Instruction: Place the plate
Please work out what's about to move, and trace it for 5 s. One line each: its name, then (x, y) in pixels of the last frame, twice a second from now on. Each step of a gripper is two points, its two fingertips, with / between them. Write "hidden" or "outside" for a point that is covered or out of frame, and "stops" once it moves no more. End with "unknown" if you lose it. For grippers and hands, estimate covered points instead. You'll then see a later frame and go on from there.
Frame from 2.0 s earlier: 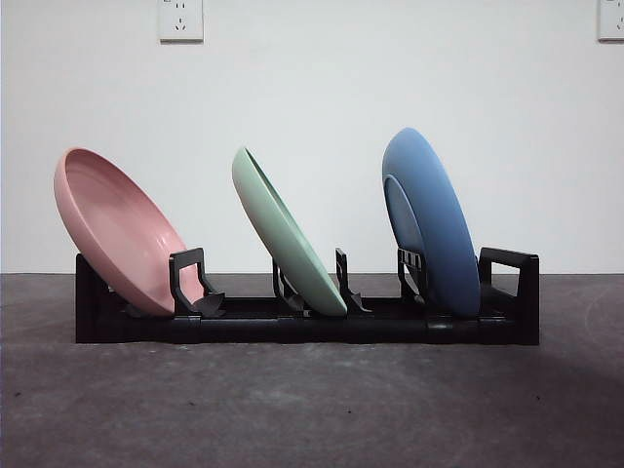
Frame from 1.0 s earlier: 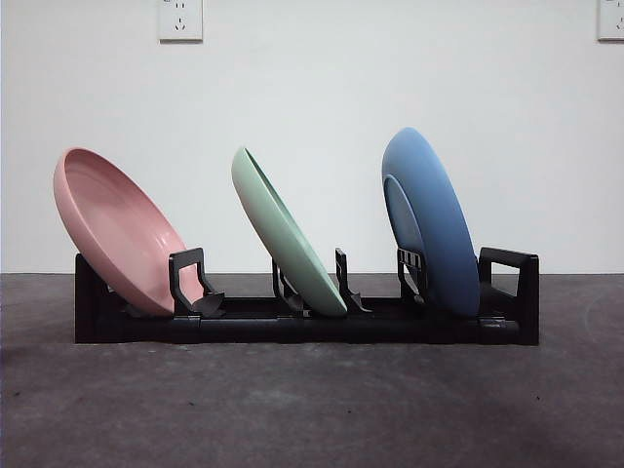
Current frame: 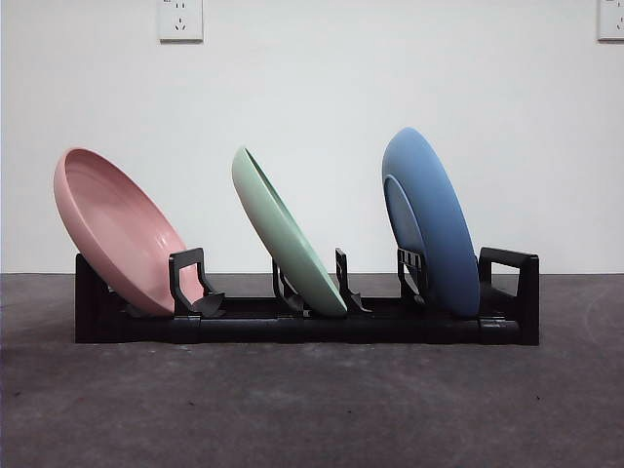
blue plate: (432, 222) (432, 222) (432, 222) (432, 222) (425, 206) (428, 12) (482, 25) (370, 176) (324, 304) (294, 360) (278, 380)
right gripper: outside (572, 2)/(592, 10) (419, 102)/(455, 126) (393, 148)/(423, 155) (388, 137)/(399, 138) outside outside (390, 241)/(402, 220) (359, 345)/(369, 319) (326, 397)/(332, 361) (250, 219)/(265, 204)

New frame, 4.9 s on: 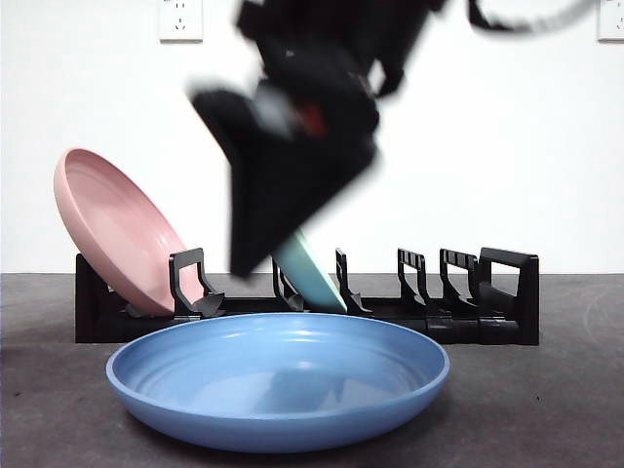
pink plate: (127, 232) (127, 232) (127, 232) (127, 232) (120, 228) (124, 121) (101, 47) (87, 107) (126, 229) (208, 315) (260, 354)
left gripper: outside outside (51, 98)/(97, 92) (57, 141)/(103, 134) (63, 160)/(85, 157) (53, 78)/(60, 77) outside outside (0, 250)/(5, 241) (65, 291)/(74, 284) (91, 342)/(149, 316)
right gripper: (240, 275)/(257, 257) (289, 4)/(294, 0) outside outside outside outside outside outside outside outside outside

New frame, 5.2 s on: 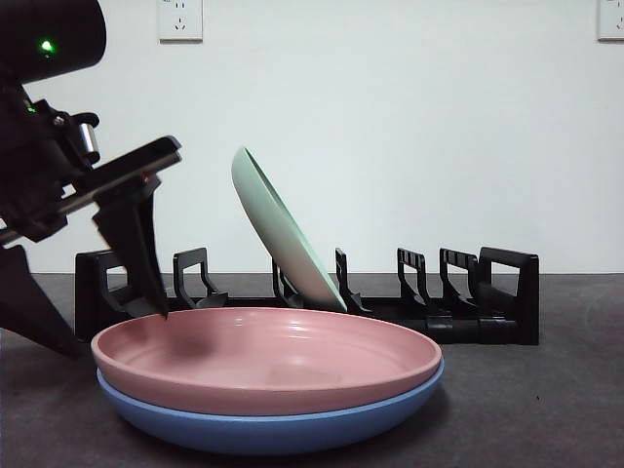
green plate: (287, 233) (287, 233) (287, 233) (287, 233) (287, 233) (286, 199) (283, 50) (277, 12) (313, 77) (275, 233) (268, 315)
left gripper: (80, 356)/(166, 318) (0, 180)/(62, 140) outside outside outside outside outside outside outside outside outside
right gripper: outside outside (376, 20)/(403, 28) (227, 105)/(271, 131) (224, 146)/(261, 165) (230, 167)/(245, 164) outside outside outside (298, 233)/(309, 217) (265, 302)/(279, 281)

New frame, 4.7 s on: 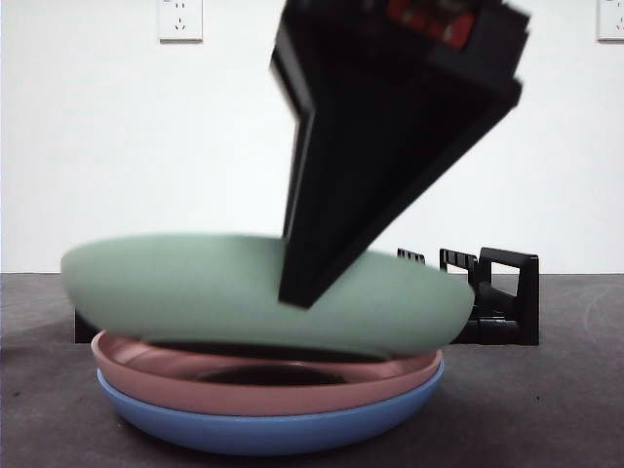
green plate: (267, 296) (269, 332) (269, 346) stops
right gripper: (293, 304)/(303, 286) (241, 300)/(257, 277) (326, 232)/(353, 216) (511, 163)/(552, 156) (598, 111)/(620, 109) (609, 90)/(619, 90) (609, 89)/(618, 89) (607, 87)/(617, 87) (607, 87)/(617, 87) outside outside

